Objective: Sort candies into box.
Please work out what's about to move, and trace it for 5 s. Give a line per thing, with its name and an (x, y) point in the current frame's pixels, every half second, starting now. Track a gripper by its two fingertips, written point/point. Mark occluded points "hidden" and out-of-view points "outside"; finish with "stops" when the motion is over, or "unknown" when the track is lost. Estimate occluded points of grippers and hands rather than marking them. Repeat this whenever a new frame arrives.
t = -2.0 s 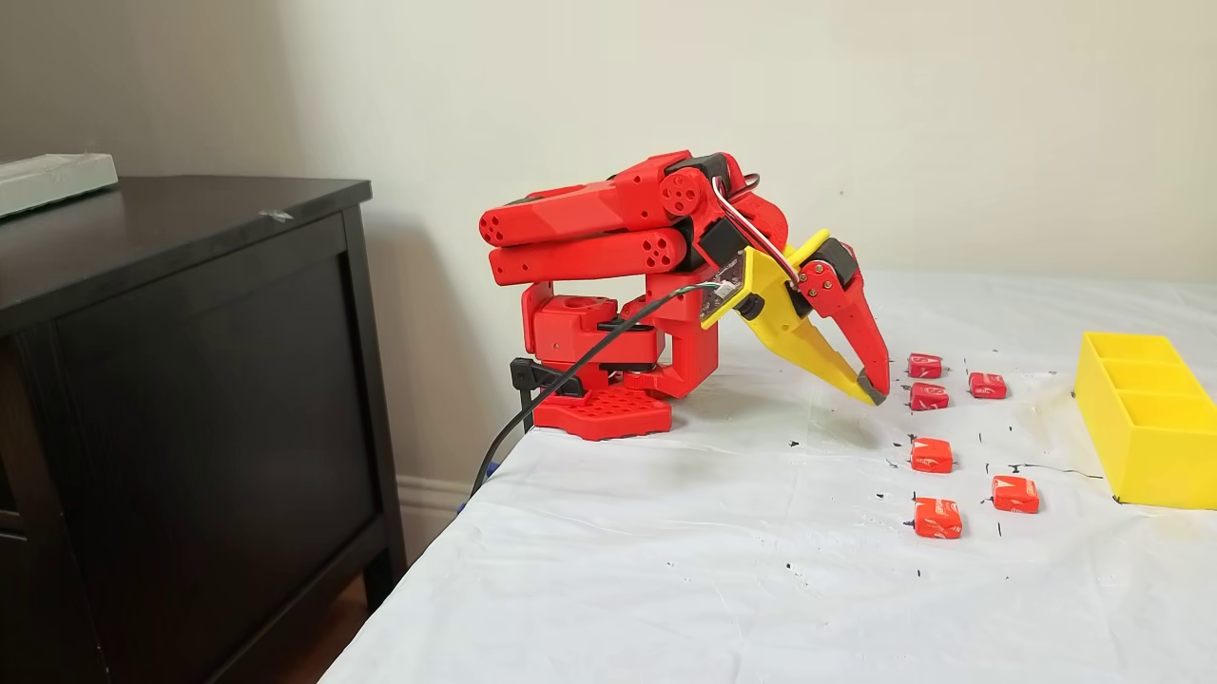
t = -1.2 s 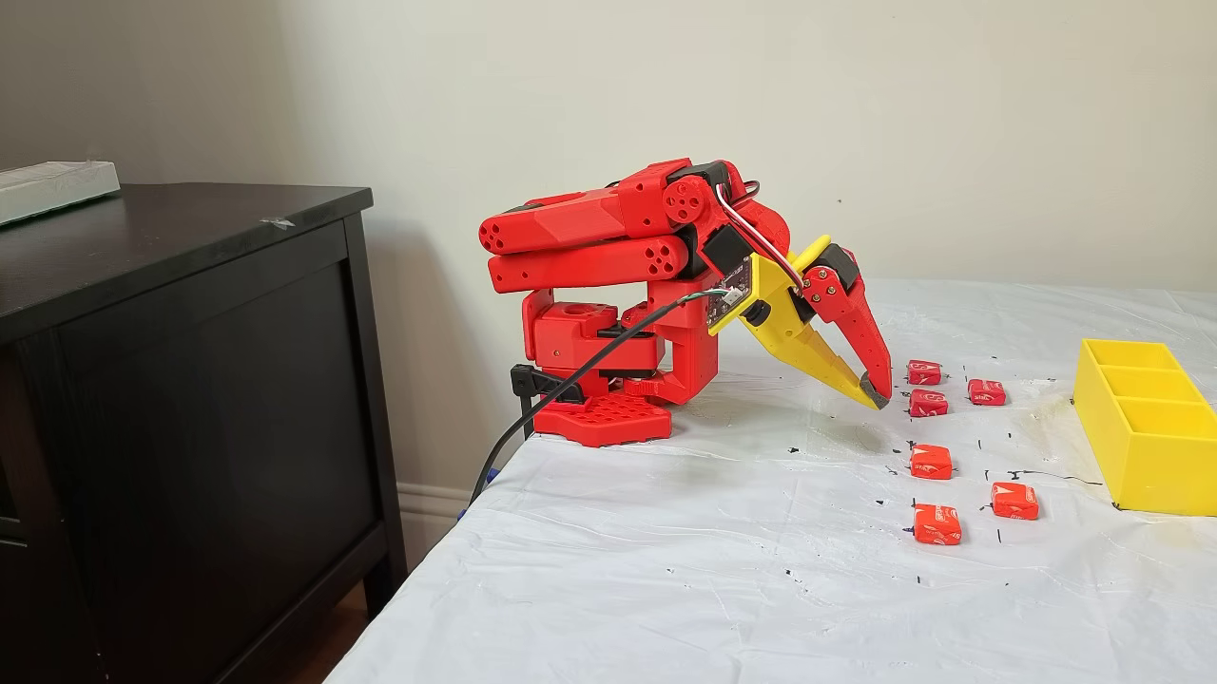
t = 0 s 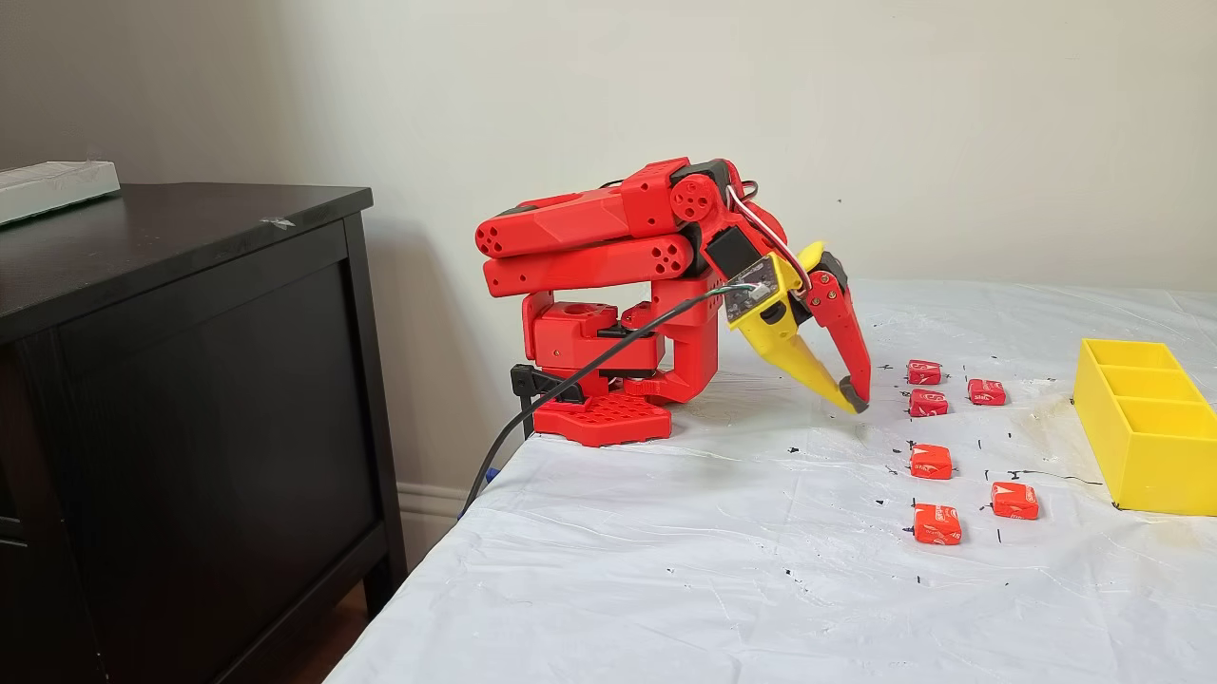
red wrapped candy: (924, 372) (924, 372) (924, 372) (924, 372) (924, 372) (924, 372) (924, 372) (924, 372) (924, 372) (918, 372) (929, 348)
yellow and red gripper: (854, 412)/(863, 407) (861, 298)/(871, 291) (854, 175)/(863, 165) (915, 192)/(926, 186) (891, 277)/(917, 278) (891, 323)/(950, 321) (889, 350)/(961, 350) (882, 378)/(960, 378) (882, 384)/(953, 382) (898, 382)/(936, 380) (909, 357)/(947, 353)

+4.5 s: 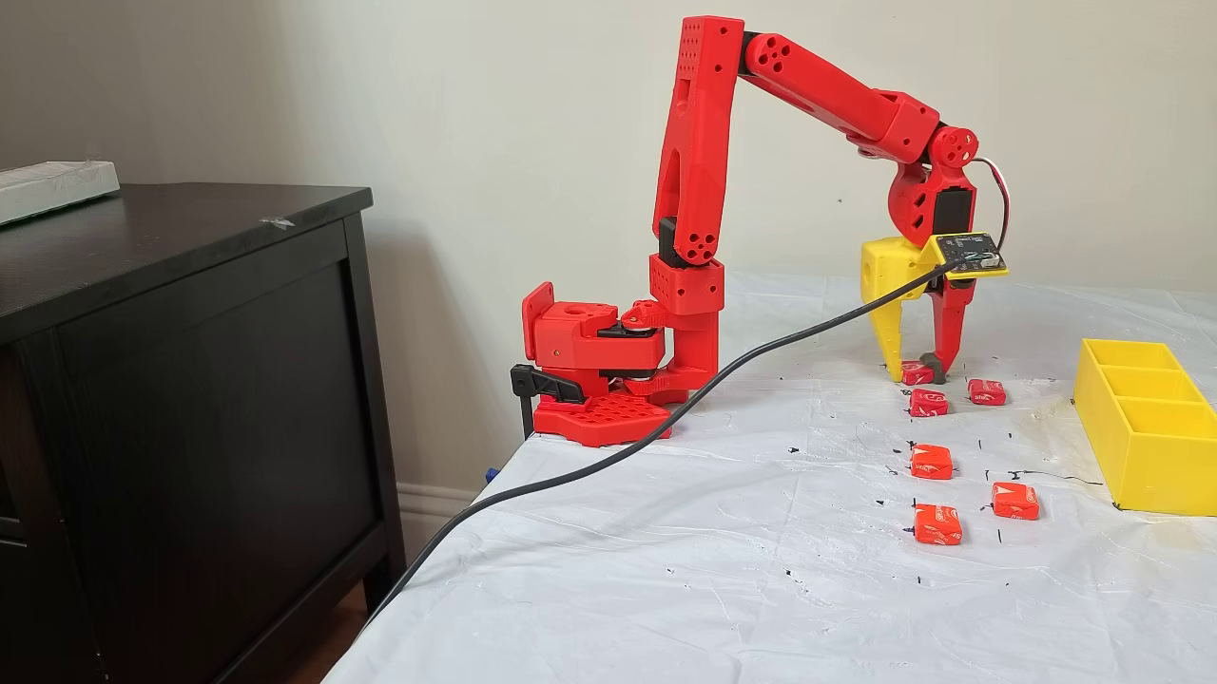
red wrapped candy: (918, 372) (929, 348) (1016, 253) (1106, 266) (1119, 287) (1133, 308) hidden hidden hidden hidden hidden
yellow and red gripper: (898, 382)/(936, 380) (909, 357)/(947, 353) (998, 269)/(1038, 256) (1088, 283)/(1132, 264) (1102, 304)/(1145, 285) (1115, 325)/(1157, 306) (1106, 334)/(1158, 310) (1091, 341)/(1155, 310) (993, 333)/(1016, 325) (964, 347)/(1018, 335) (962, 377)/(1030, 367)

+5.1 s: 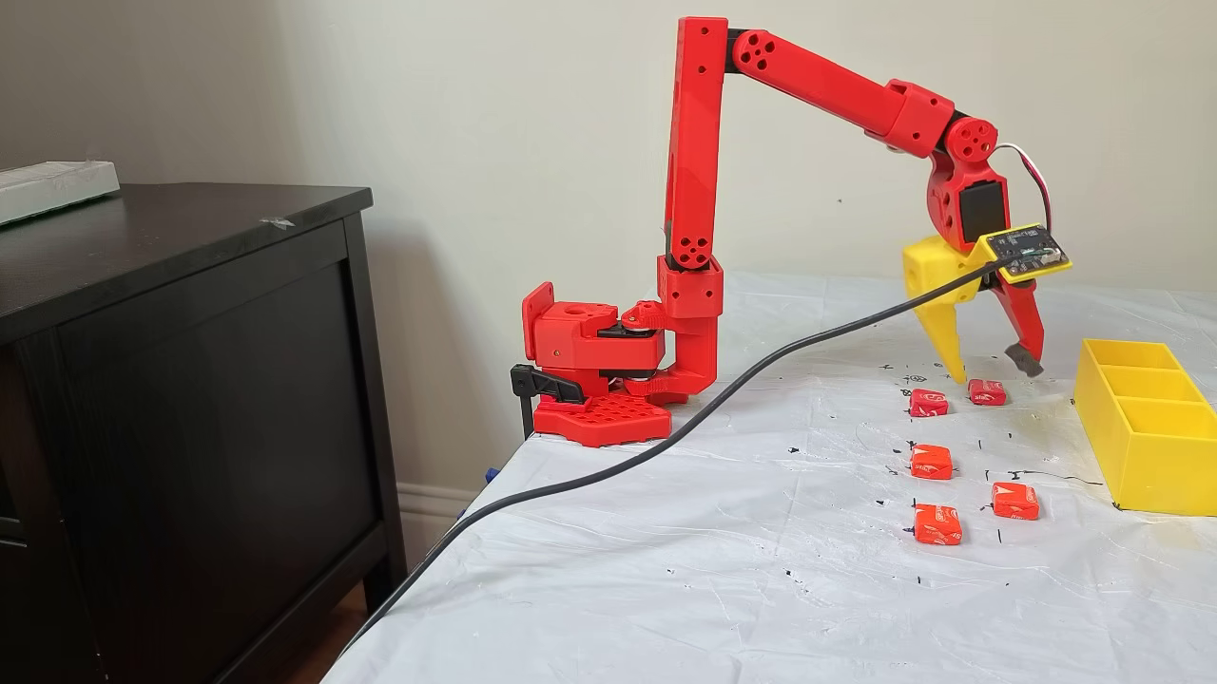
red wrapped candy: (985, 391) (985, 391) (985, 391) (983, 386) (1044, 358) (1117, 333) (1137, 337) (1129, 353) hidden hidden hidden
yellow and red gripper: (962, 384)/(1031, 374) (958, 399)/(1021, 389) (958, 401)/(1012, 397) (958, 392)/(999, 386) (1018, 365)/(1063, 357) (1091, 342)/(1139, 330) (1111, 345)/(1160, 334) (1105, 363)/(1162, 348) (1092, 360)/(1183, 328) (1027, 343)/(1053, 335) (923, 358)/(961, 358)

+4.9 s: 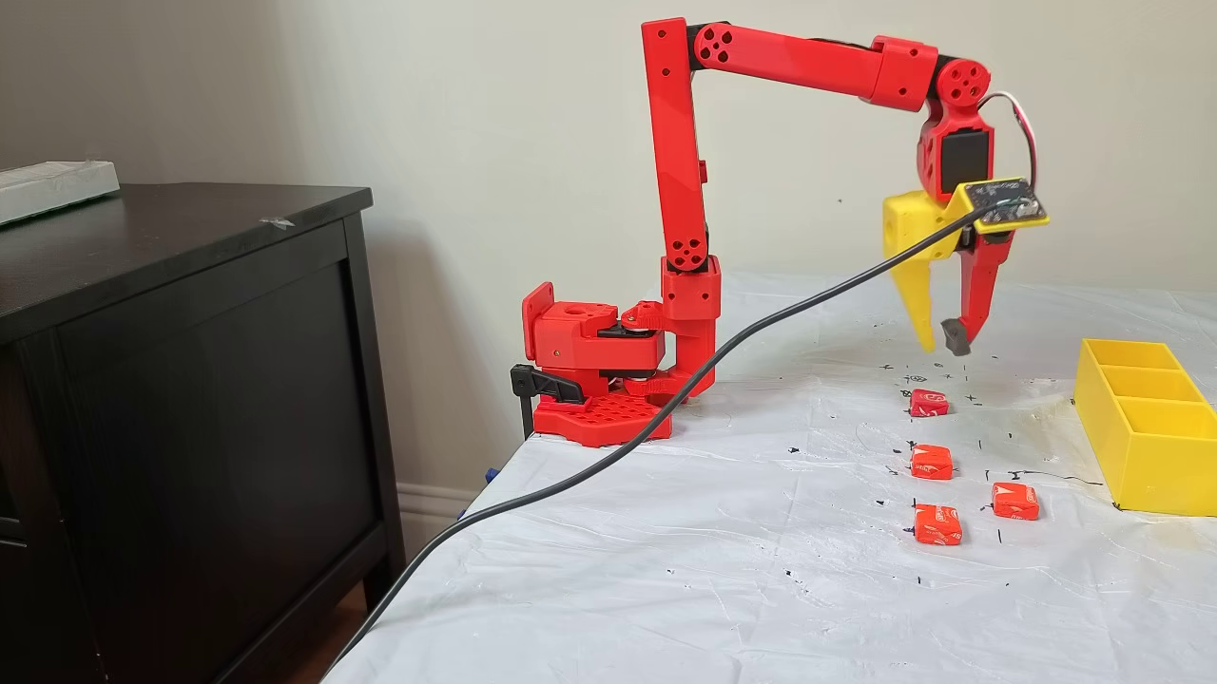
red wrapped candy: (928, 403) (928, 403) (928, 403) (928, 403) (958, 378) (995, 347) (1033, 315) (1111, 324) (1155, 354) (1168, 371) hidden
yellow and red gripper: (932, 353)/(956, 353) (890, 376)/(977, 374) (899, 388)/(989, 384) (887, 402)/(968, 401) (920, 382)/(990, 379) (964, 353)/(1023, 347) (1008, 325)/(1055, 315) (1087, 339)/(1138, 324) (1131, 367)/(1184, 354) (1144, 385)/(1199, 360) (1132, 381)/(1194, 328)

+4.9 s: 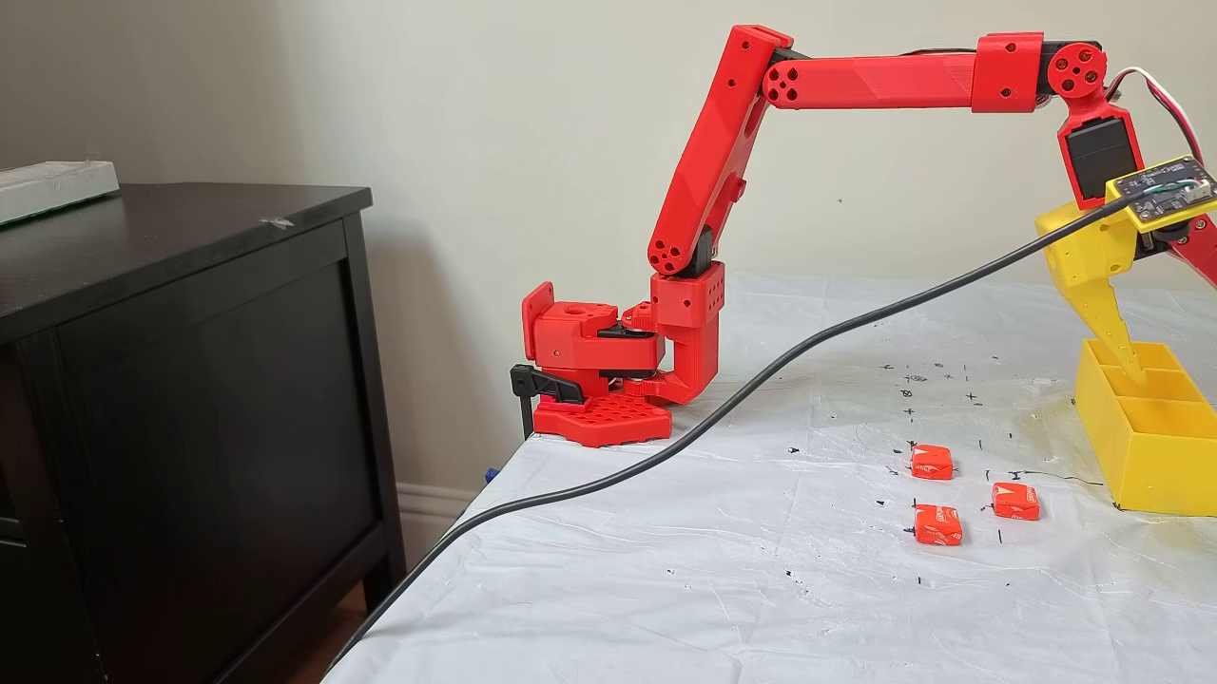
orange wrapped candy: (930, 462) (930, 462) (930, 462) (930, 462) (930, 462) (930, 462) (930, 462) (928, 462) (932, 444) (985, 351) (1049, 289)
yellow and red gripper: (1143, 384)/(1215, 319) (1088, 371)/(1103, 365) (971, 380)/(985, 380) (917, 397)/(972, 398) (898, 421)/(995, 421) (899, 437)/(996, 436) (896, 458)/(981, 459) (898, 471)/(962, 473) (907, 452)/(955, 451) (961, 361)/(1009, 353) (1027, 302)/(1074, 287)

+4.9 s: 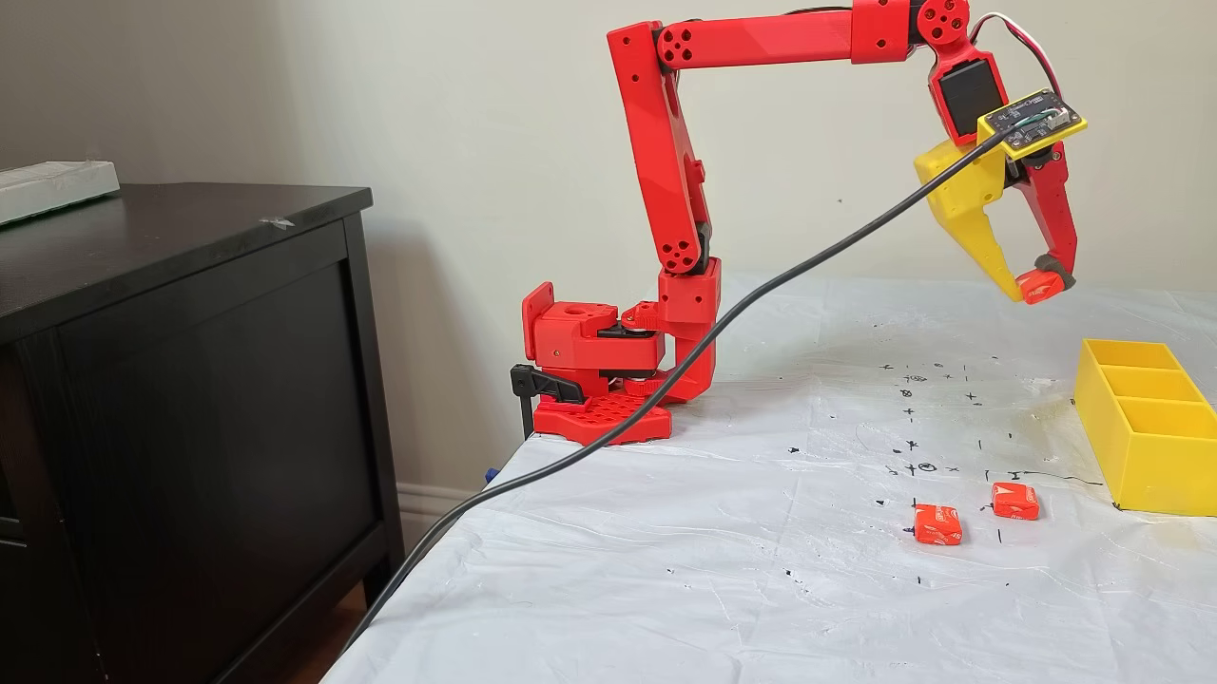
orange wrapped candy: (1040, 287) (1087, 295) (1124, 304) hidden hidden hidden hidden hidden hidden hidden hidden
yellow and red gripper: (1017, 300)/(1065, 285) (1064, 310)/(1111, 292) (1101, 318)/(1148, 300) (1107, 322)/(1191, 279) (1096, 325)/(1168, 295) (1033, 323)/(1057, 315) (961, 347)/(974, 345) (947, 384)/(986, 385) (947, 423)/(1019, 427) (947, 462)/(1052, 469) (960, 496)/(1067, 505)

